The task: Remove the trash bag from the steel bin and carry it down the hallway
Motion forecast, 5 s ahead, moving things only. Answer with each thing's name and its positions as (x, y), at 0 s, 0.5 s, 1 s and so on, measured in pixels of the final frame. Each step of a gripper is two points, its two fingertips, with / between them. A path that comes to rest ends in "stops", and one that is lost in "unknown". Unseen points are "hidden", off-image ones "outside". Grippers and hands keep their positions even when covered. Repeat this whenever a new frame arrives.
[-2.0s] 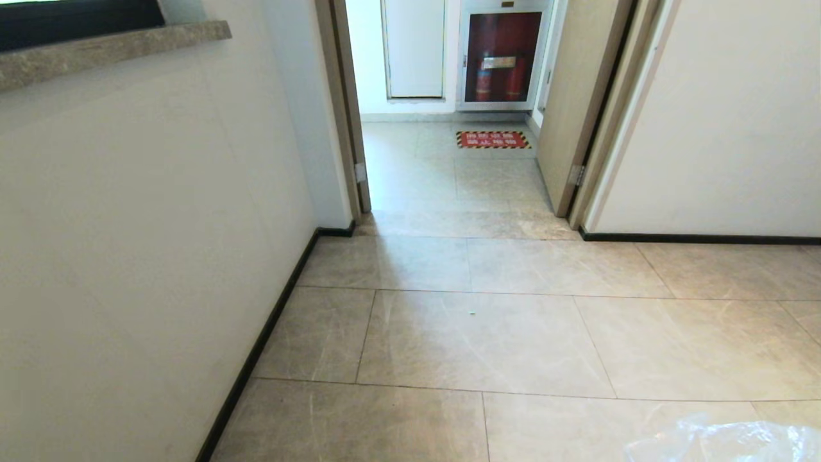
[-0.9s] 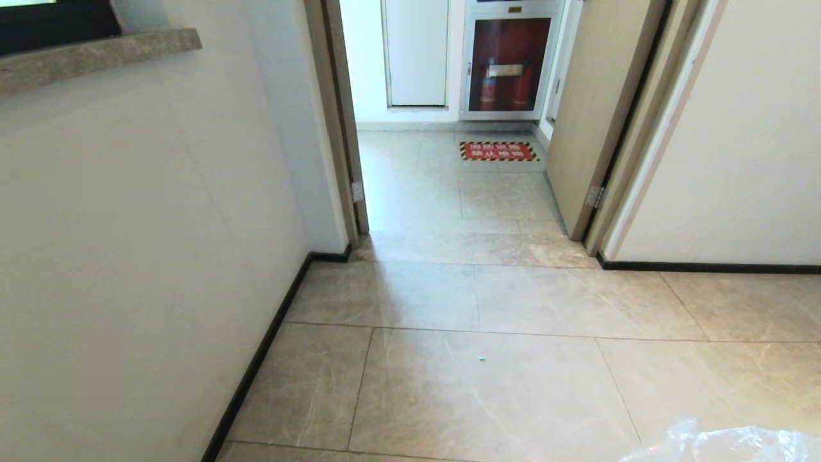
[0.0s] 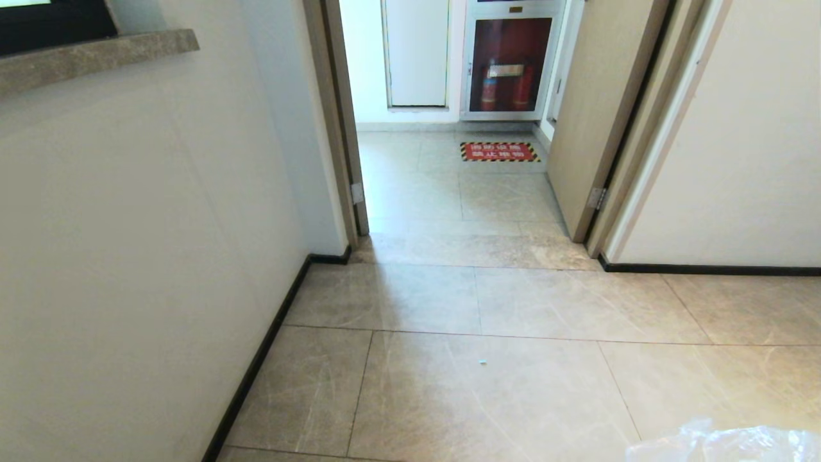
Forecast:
translucent trash bag: (726, 447) (720, 446) (731, 447) (712, 444) (712, 443) (712, 443) (712, 444) (708, 444) (731, 445) (711, 444) (711, 441)

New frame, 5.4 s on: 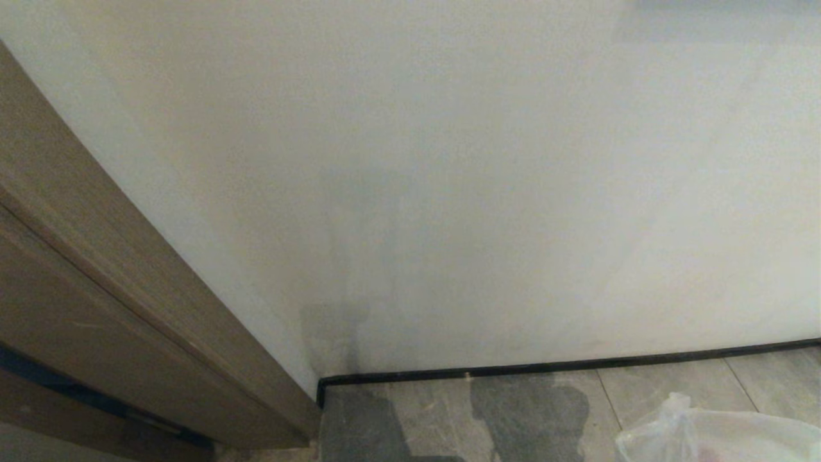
translucent trash bag: (712, 438) (711, 431) (711, 429) (713, 431) (713, 429) (690, 407) (673, 409) (645, 400) (616, 391) (594, 384) (587, 382)
robot's right gripper: outside outside outside outside outside (778, 411)/(780, 410) (722, 396)/(724, 396) (676, 368)/(677, 367) (646, 342)/(648, 341) (632, 330)/(633, 329) (624, 326)/(625, 325)

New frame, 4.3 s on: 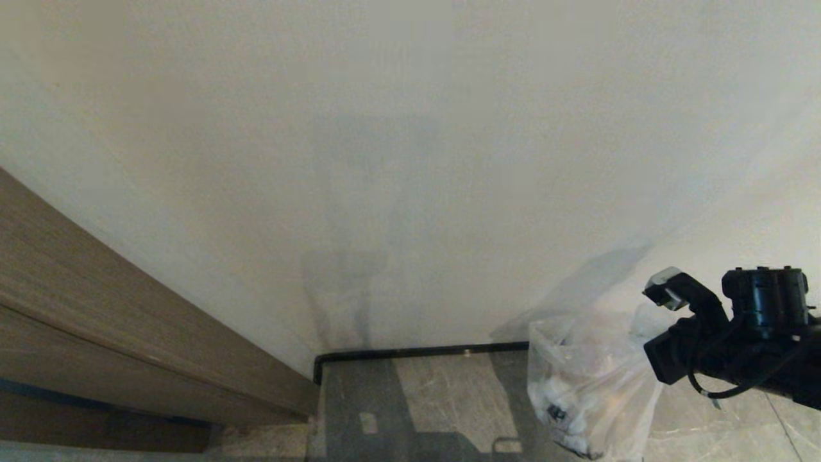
translucent trash bag: (597, 385) (589, 383) (582, 381) (577, 380) (580, 385) (580, 389) (594, 389) stops
robot's right gripper: (633, 334)/(635, 333) (627, 328)/(629, 327) (616, 323)/(617, 322) (612, 325)/(613, 325) (603, 335)/(625, 321) (609, 339)/(645, 317) (648, 324)/(661, 318) (696, 321)/(697, 321) (793, 394)/(795, 394) outside outside

